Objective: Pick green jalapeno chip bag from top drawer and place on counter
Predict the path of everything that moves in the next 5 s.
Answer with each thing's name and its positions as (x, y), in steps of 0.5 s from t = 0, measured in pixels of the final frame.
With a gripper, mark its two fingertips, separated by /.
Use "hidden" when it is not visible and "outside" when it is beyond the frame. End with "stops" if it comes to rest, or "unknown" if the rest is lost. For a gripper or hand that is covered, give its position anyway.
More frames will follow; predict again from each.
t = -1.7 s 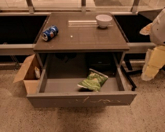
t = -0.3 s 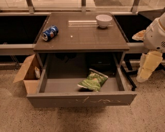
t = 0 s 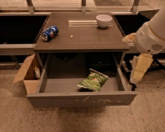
robot gripper: (123, 40)/(133, 82) (103, 49)/(119, 86) (93, 55)/(111, 89) (89, 58)/(109, 89) (86, 62)/(109, 89) (85, 65)/(110, 88) (85, 65)/(109, 87) (85, 66)/(109, 86) (84, 69)/(107, 88) (83, 71)/(106, 89) (85, 75)/(102, 88)

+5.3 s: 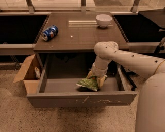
green jalapeno chip bag: (92, 81) (92, 80) (93, 77) (94, 74) (95, 70) (96, 60) (98, 47) (98, 45) (99, 39) (100, 34) (100, 32)
robot gripper: (87, 78)/(100, 87) (90, 76)/(97, 82) (92, 72)/(98, 78) (95, 69)/(101, 75) (96, 65)/(102, 71) (97, 54)/(104, 60) (98, 40)/(106, 47) (99, 38)/(106, 45) (101, 33)/(107, 40) (103, 29)/(108, 36) (103, 27)/(108, 34)

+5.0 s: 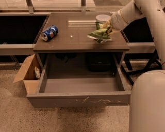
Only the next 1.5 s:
green jalapeno chip bag: (100, 32) (101, 34) (102, 35) (102, 36)
robot gripper: (103, 27)/(108, 34) (102, 23)/(110, 37) (100, 20)/(112, 40) (100, 17)/(113, 42)

